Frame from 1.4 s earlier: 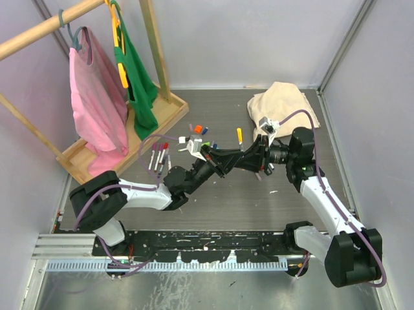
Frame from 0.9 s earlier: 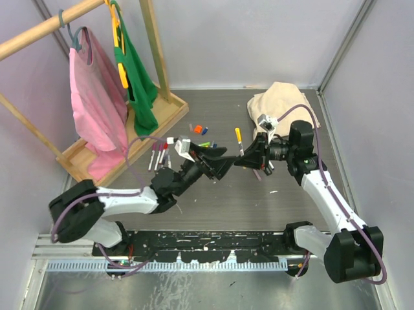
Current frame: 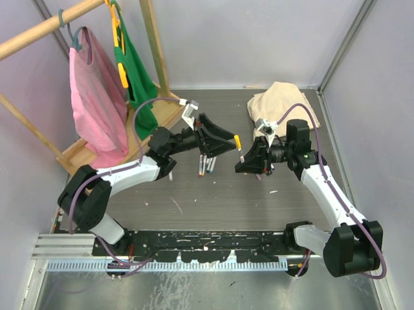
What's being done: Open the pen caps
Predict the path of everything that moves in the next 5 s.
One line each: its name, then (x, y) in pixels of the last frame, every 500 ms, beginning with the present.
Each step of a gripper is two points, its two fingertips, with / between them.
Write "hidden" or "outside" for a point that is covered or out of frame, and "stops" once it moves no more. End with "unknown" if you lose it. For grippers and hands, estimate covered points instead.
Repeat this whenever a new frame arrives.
white pen with yellow end: (241, 156) (241, 158) (240, 160) (240, 161) (241, 159) (240, 161) hidden (284, 157) (282, 159) (280, 161) (279, 161)
yellow pen cap: (237, 141) (236, 142) (235, 143) (235, 143) (229, 132) (197, 85) hidden hidden hidden hidden hidden
robot's left gripper: (235, 136)/(236, 145) (243, 137)/(242, 142) (244, 143)/(244, 144) (244, 146)/(244, 147) (238, 136)/(239, 137) (205, 87)/(206, 88) (205, 126)/(206, 126) (206, 139)/(207, 139) (205, 145)/(207, 145) (208, 148)/(209, 148) (215, 141)/(217, 141)
robot's right gripper: (235, 169)/(235, 167) (235, 169)/(235, 168) (235, 172)/(234, 167) (235, 167)/(236, 159) (234, 158)/(234, 156) (236, 160)/(237, 159) (269, 148)/(270, 147) (280, 157)/(282, 157) (276, 161)/(279, 160) (275, 162)/(279, 161) (276, 154)/(283, 152)

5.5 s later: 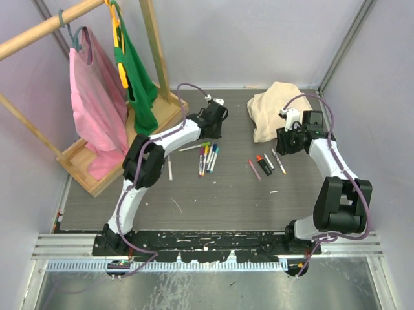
white pen with magenta end: (201, 161) (201, 161) (201, 161) (201, 161) (201, 161) (201, 161) (201, 161) (200, 161) (197, 161) (192, 161) (190, 161)
robot's left gripper: (215, 135)/(217, 135) (212, 132)/(214, 132) (209, 131)/(215, 132) (211, 126)/(218, 128) (194, 148)/(205, 152) (184, 158)/(201, 161) (190, 155)/(204, 157) (194, 161)/(201, 162) (194, 162)/(198, 163) (192, 163)/(194, 163) (187, 162)/(189, 162)
robot's right gripper: (277, 150)/(284, 148) (276, 150)/(283, 148) (275, 150)/(282, 147) (274, 149)/(281, 146) (271, 148)/(277, 144) (269, 149)/(275, 144) (268, 149)/(274, 145) (268, 149)/(274, 145) (268, 149)/(274, 145) (268, 149)/(274, 145) (264, 149)/(269, 144)

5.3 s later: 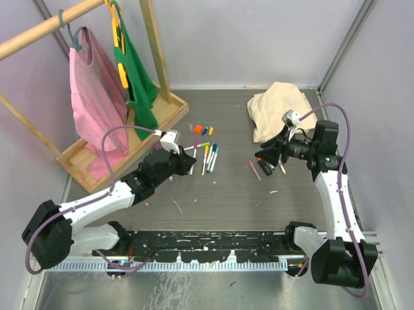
white pen with magenta end: (193, 157) (214, 152) (231, 154) (241, 150) stops
magenta pen cap: (195, 143) (214, 137) (231, 140) (240, 136) (239, 135) (238, 136) stops
robot's left gripper: (193, 159)/(195, 159) (214, 153)/(215, 154) (233, 156)/(234, 157) (242, 152)/(243, 153) (236, 150)/(243, 155) (229, 147)/(235, 152) (236, 150)/(241, 153) (242, 152)/(244, 153) (243, 151)/(244, 151) (244, 150)/(245, 150) (241, 149)/(245, 152)
robot's right gripper: (256, 153)/(261, 145) (245, 162)/(247, 152) (236, 167)/(238, 158) (236, 161)/(237, 156) (236, 160)/(237, 158) (237, 160)/(238, 158) (237, 164)/(237, 163) (237, 165)/(237, 164) (236, 166)/(237, 162) (236, 164)/(236, 161) (236, 163)/(236, 161)

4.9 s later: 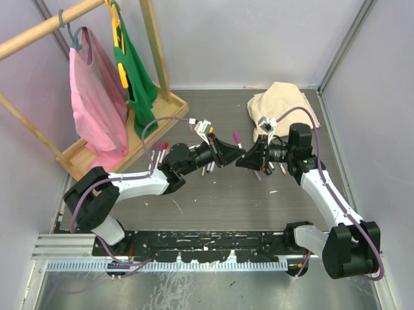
white pen with magenta end: (241, 149) (241, 149) (242, 151) (242, 151) (242, 151) (242, 149) (265, 142) (289, 149) (288, 155) (286, 157) (285, 159)
magenta pen cap: (236, 136) (236, 137) (237, 138) (237, 138) (237, 137) (204, 89) (199, 104) (202, 129) hidden hidden hidden
robot's left gripper: (244, 149)/(245, 150) (235, 144)/(241, 148) (236, 133)/(239, 135) (238, 134)/(240, 135) (240, 135)/(241, 135) (207, 81)/(208, 81) (206, 108)/(207, 108) (207, 139)/(208, 139) (208, 146)/(208, 146) (209, 149)/(210, 149) (211, 152)/(212, 152)
robot's right gripper: (236, 163)/(236, 162) (236, 163)/(236, 161) (236, 164)/(236, 162) (236, 164)/(237, 162) (237, 162)/(237, 161) (238, 160)/(238, 159) (268, 145)/(270, 144) (288, 162)/(290, 162) (287, 165)/(289, 165) stops

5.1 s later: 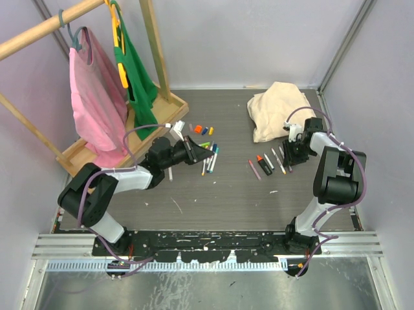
robot's left gripper: (212, 153)/(213, 153) (216, 154)/(217, 154) (219, 139)/(220, 139) (219, 134)/(220, 134) (216, 134)/(220, 136) (216, 131)/(222, 133) (211, 132)/(220, 136) (198, 157)/(208, 160) (200, 161)/(207, 163) (200, 164)/(205, 166) (199, 165)/(202, 166)
robot's right gripper: (285, 166)/(289, 165) (286, 161)/(291, 160) (286, 154)/(292, 153) (285, 152)/(290, 151) (284, 151)/(289, 150) (284, 151)/(289, 149) (282, 150)/(287, 148) stops

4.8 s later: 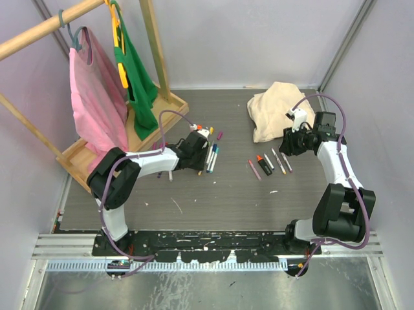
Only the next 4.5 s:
white marker with yellow cap: (204, 160) (200, 161) (196, 162) (208, 157) (227, 154) (241, 154) (245, 153) (247, 153) (246, 152) (246, 155)
robot's left gripper: (199, 165)/(203, 166) (198, 166)/(199, 166) (191, 170)/(192, 170) (202, 164)/(203, 164) (228, 163)/(229, 164) (242, 162)/(243, 163) (246, 163)/(247, 164) (244, 161)/(249, 165) (222, 149)/(234, 162) (234, 141)/(241, 148)
robot's right gripper: (280, 150)/(285, 148) (280, 150)/(285, 148) (275, 149)/(280, 146) (259, 149)/(262, 145) (244, 159)/(245, 151) (243, 158)/(244, 148) (243, 156)/(243, 152) (241, 155)/(241, 155) (241, 154)/(241, 153) (241, 160)/(241, 159)

